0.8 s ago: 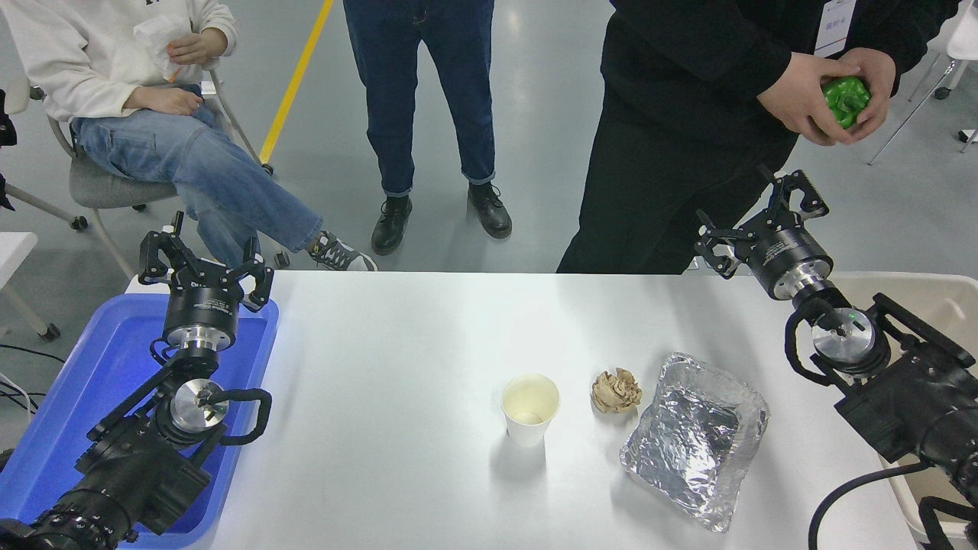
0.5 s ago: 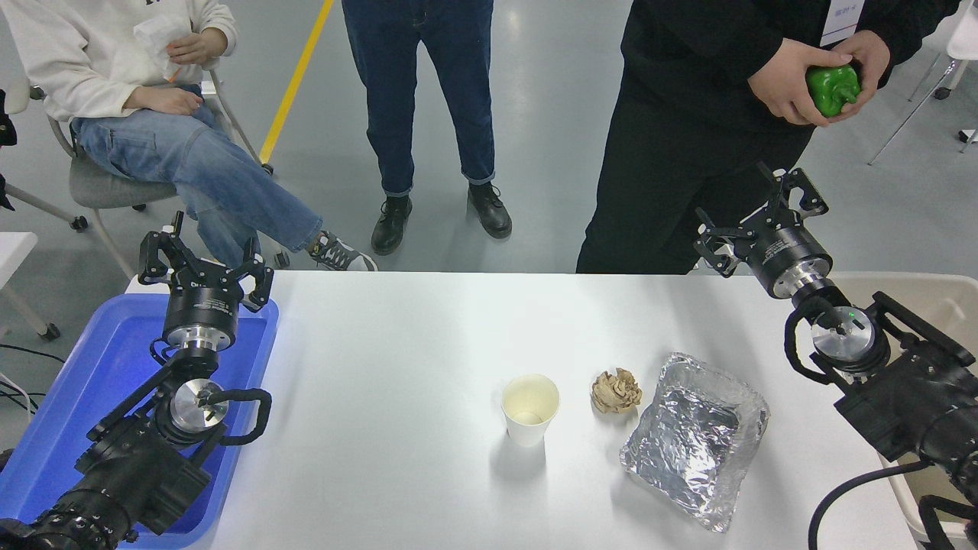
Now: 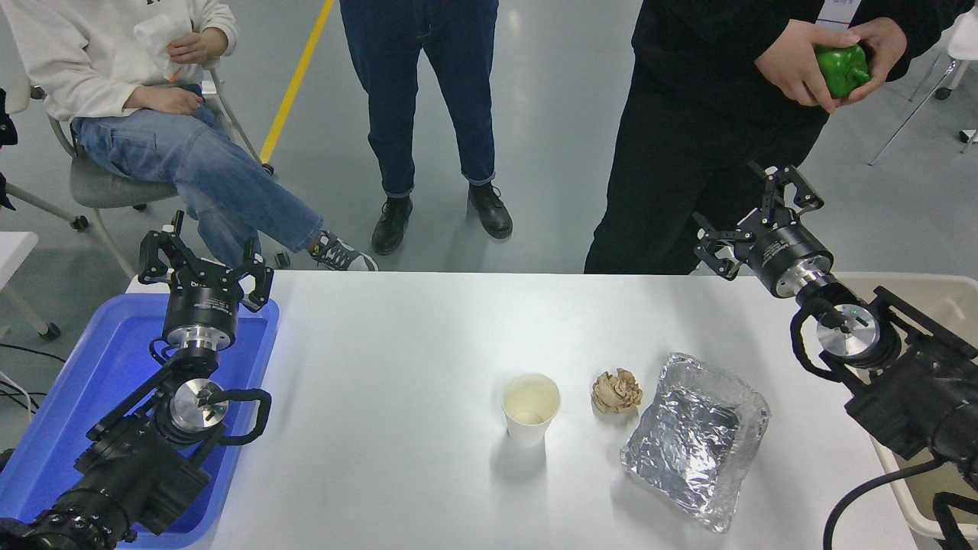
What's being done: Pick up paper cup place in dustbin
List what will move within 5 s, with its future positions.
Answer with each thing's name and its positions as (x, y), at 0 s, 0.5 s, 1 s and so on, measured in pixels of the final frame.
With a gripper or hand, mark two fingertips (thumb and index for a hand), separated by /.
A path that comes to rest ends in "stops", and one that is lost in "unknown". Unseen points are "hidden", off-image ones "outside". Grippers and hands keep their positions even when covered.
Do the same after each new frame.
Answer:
left hand of person in black: (856, 40)/(833, 108) (832, 39)/(817, 107) (800, 41)/(786, 107) (805, 54)/(773, 115) (836, 86)/(806, 141) (796, 143)/(763, 181) outside (947, 95)/(935, 118) (923, 88)/(910, 109) (906, 81)/(889, 100) (908, 77)/(889, 93)
right hand of person in black: (847, 35)/(844, 101) (835, 40)/(831, 101) (855, 122)/(860, 160) (902, 253)/(930, 266) (907, 234)/(925, 252) outside outside (940, 66)/(935, 124) (946, 78)/(937, 125) (951, 89)/(932, 125) (948, 98)/(905, 120)
robot's right gripper: (745, 167)/(694, 213) (732, 118)/(701, 183) (650, 149)/(678, 200) (635, 255)/(698, 263) (678, 322)/(756, 314) (671, 322)/(759, 317) (641, 312)/(717, 303) (542, 349)/(607, 341) (516, 379)/(576, 374) (528, 400)/(585, 395) (552, 411)/(562, 410)

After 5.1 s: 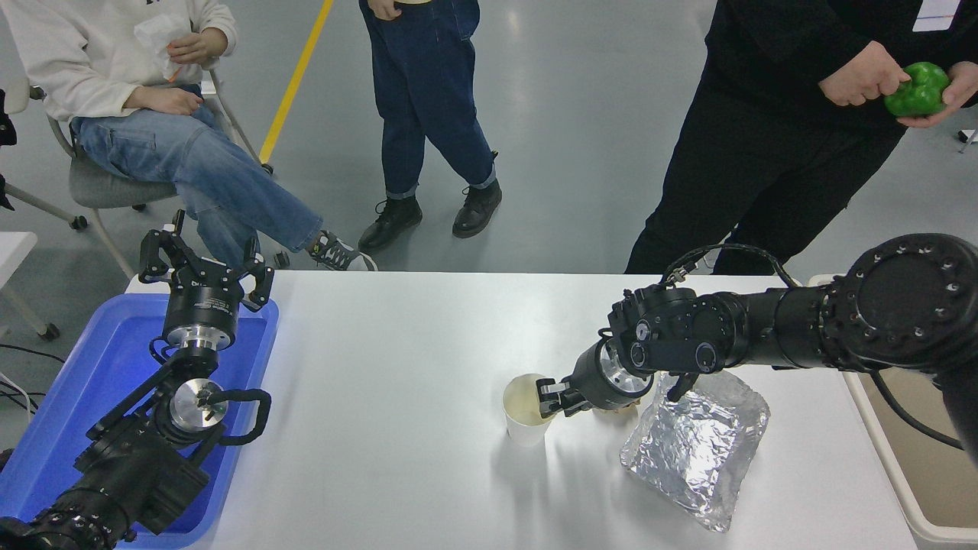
white paper cup: (529, 409) (532, 403) (598, 329) (722, 285) (866, 252) (968, 302) (948, 338) (929, 385) hidden hidden hidden
left hand of person in black: (908, 78)/(889, 93) (897, 113)/(868, 149) outside outside (960, 61)/(935, 72) outside outside outside outside (917, 8)/(895, 11) outside
right hand of person in black: (946, 99)/(902, 121) (953, 69)/(926, 118) outside outside outside outside outside outside outside outside outside
robot's right gripper: (558, 412)/(558, 412) (556, 401)/(556, 401) (632, 322)/(632, 322) (705, 268)/(705, 268) (904, 253)/(904, 253) outside outside outside (939, 376)/outside (858, 299)/(921, 323) (748, 246)/(815, 251)

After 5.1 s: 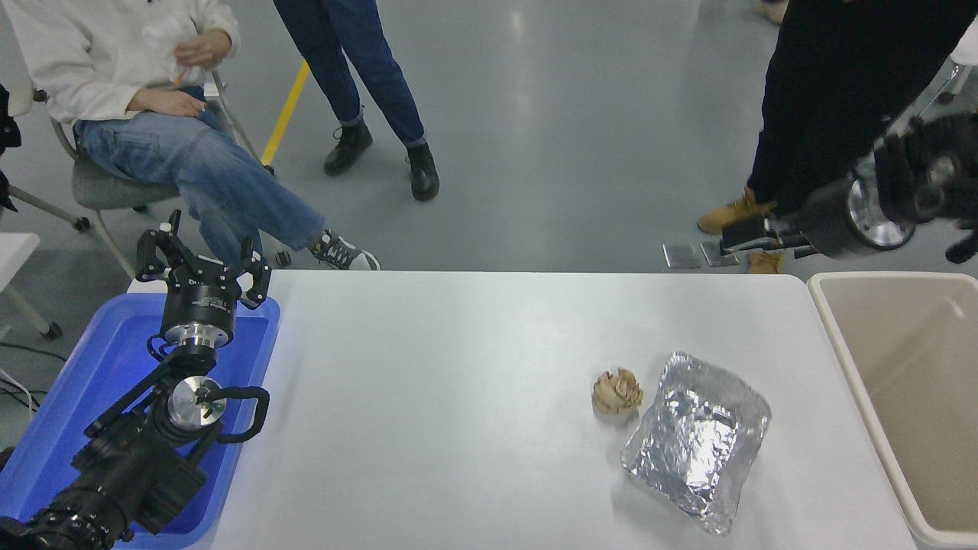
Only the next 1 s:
left hand of person in white hoodie: (203, 104)/(196, 115) (202, 101)/(194, 113) (122, 16)/(130, 5)
robot's right gripper: (726, 251)/(795, 255) (608, 285)/(683, 279) (590, 320)/(674, 307)

